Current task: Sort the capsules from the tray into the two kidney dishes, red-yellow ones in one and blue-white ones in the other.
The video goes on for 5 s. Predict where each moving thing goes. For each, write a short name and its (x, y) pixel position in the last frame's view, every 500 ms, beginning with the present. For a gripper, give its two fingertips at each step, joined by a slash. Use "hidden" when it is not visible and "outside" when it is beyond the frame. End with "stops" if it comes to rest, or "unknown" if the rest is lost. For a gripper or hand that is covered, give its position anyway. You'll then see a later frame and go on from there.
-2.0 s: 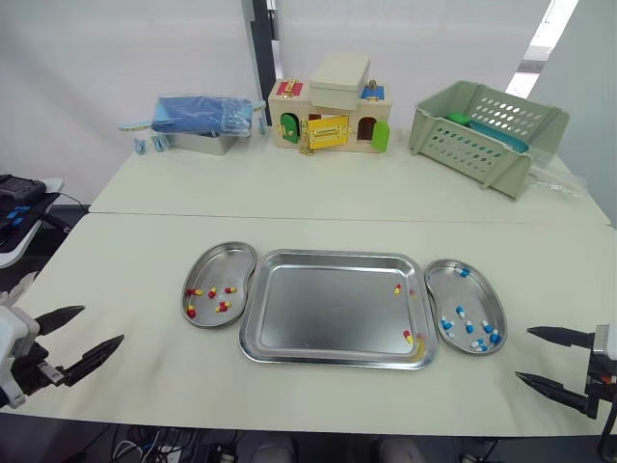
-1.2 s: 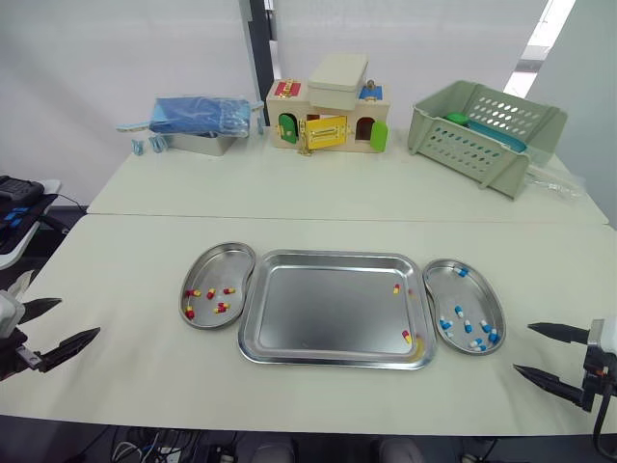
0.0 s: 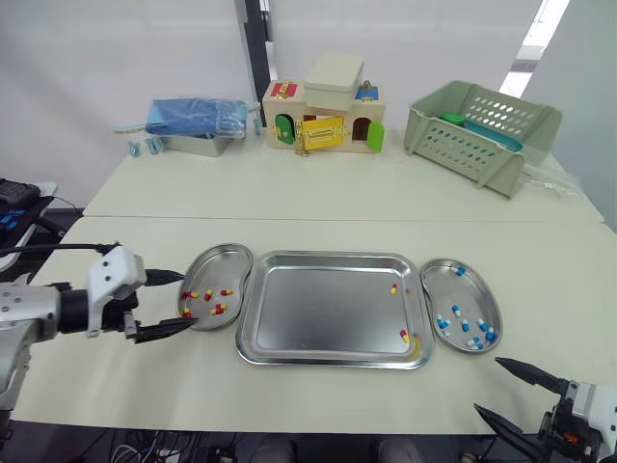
red-yellow capsule: (407, 337) (407, 337) (407, 337) (407, 337) (407, 337) (407, 337) (407, 337) (408, 337) (400, 330) (333, 296) (244, 281)
left gripper: (185, 277)/(199, 319) (319, 283)/(312, 333) (375, 297)/(367, 347) (400, 309)/(391, 357) (407, 312)/(400, 356) (411, 315)/(404, 355) (413, 321)/(405, 352) (412, 328)/(407, 346) (402, 327)/(399, 332) (334, 294)/(332, 300) (246, 280)/(246, 284)
right gripper: (495, 359)/(473, 403) (470, 355)/(446, 396) (469, 357)/(441, 396) (470, 354)/(440, 391) (471, 350)/(438, 385) (471, 349)/(438, 383) (473, 350)/(438, 382) (472, 349)/(437, 381) (469, 351)/(435, 384) (438, 348)/(414, 396) (420, 343)/(405, 398)

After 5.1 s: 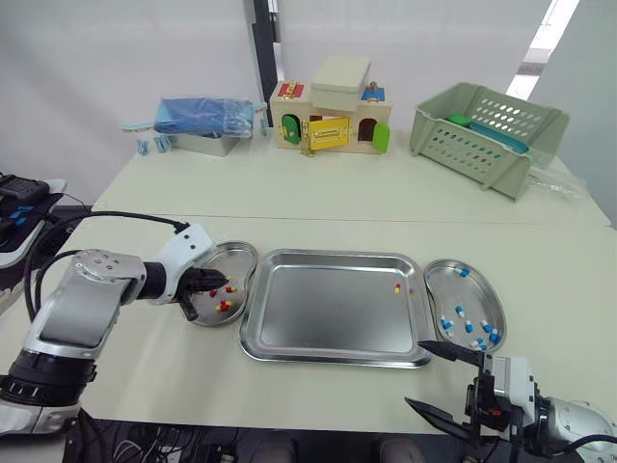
red-yellow capsule: (226, 279) (219, 281) (225, 288) hidden (209, 258) (209, 258) (209, 258) hidden hidden hidden hidden
left gripper: (228, 278)/(228, 282) (220, 279)/(222, 283) (222, 280)/(230, 291) (216, 269)/(237, 298) (145, 268)/(173, 297) (64, 316)/(101, 340) (61, 334)/(101, 356) (132, 305)/(163, 332) (222, 265)/(240, 298) (284, 261)/(297, 297) (339, 267)/(348, 304)
right gripper: (417, 342)/(404, 397) (417, 342)/(403, 395) (418, 343)/(403, 397) (419, 342)/(404, 397) (488, 311)/(469, 357) (562, 315)/(537, 346) (556, 310)/(534, 341) (529, 320)/(506, 354) (498, 335)/(472, 373) (485, 341)/(454, 378) (476, 346)/(442, 380)

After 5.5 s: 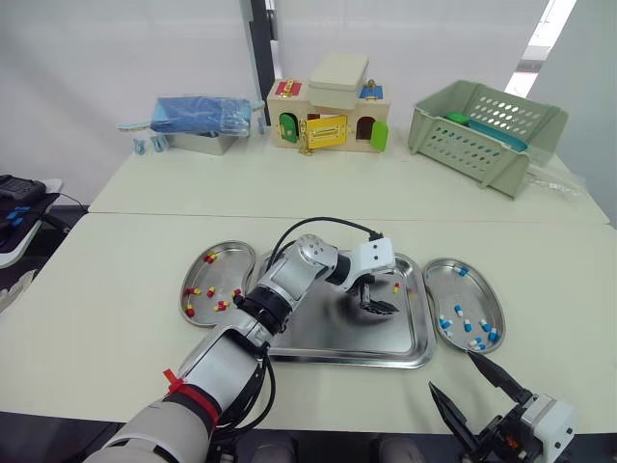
red-yellow capsule: (396, 288) (396, 288) (396, 289) (397, 290) (386, 289) (328, 278) (269, 268) (231, 265) (214, 273) (207, 278) (208, 278)
left gripper: (394, 272)/(399, 311) (396, 274)/(401, 312) (397, 278)/(402, 309) (398, 285)/(400, 296) (387, 286)/(388, 292) (328, 275)/(330, 281) (269, 265)/(271, 271) (232, 263)/(234, 268) (215, 259)/(231, 276) (206, 256)/(231, 282) (151, 274)/(181, 298)
right gripper: (467, 350)/(429, 382) (466, 351)/(427, 381) (464, 352)/(426, 380) (464, 353)/(425, 382) (461, 352)/(424, 382) (449, 349)/(418, 387) (437, 346)/(412, 392) (431, 343)/(410, 391) (431, 341)/(411, 388) (440, 336)/(419, 382) (496, 319)/(474, 358)

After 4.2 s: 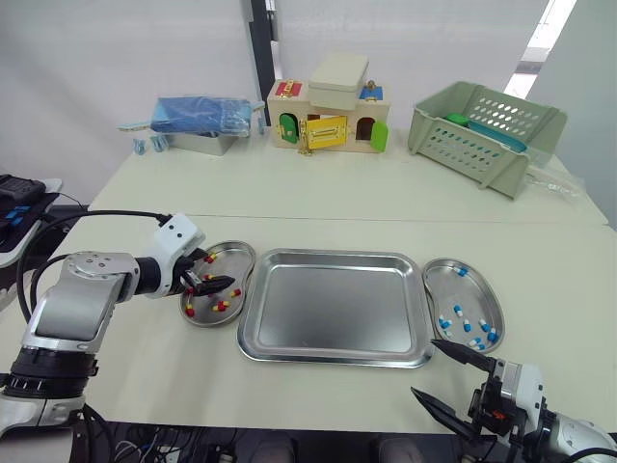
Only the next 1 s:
left gripper: (209, 255)/(235, 280) (203, 258)/(228, 284) (115, 285)/(149, 308)
right gripper: (431, 340)/(411, 387) (445, 333)/(424, 379) (530, 310)/(507, 343)

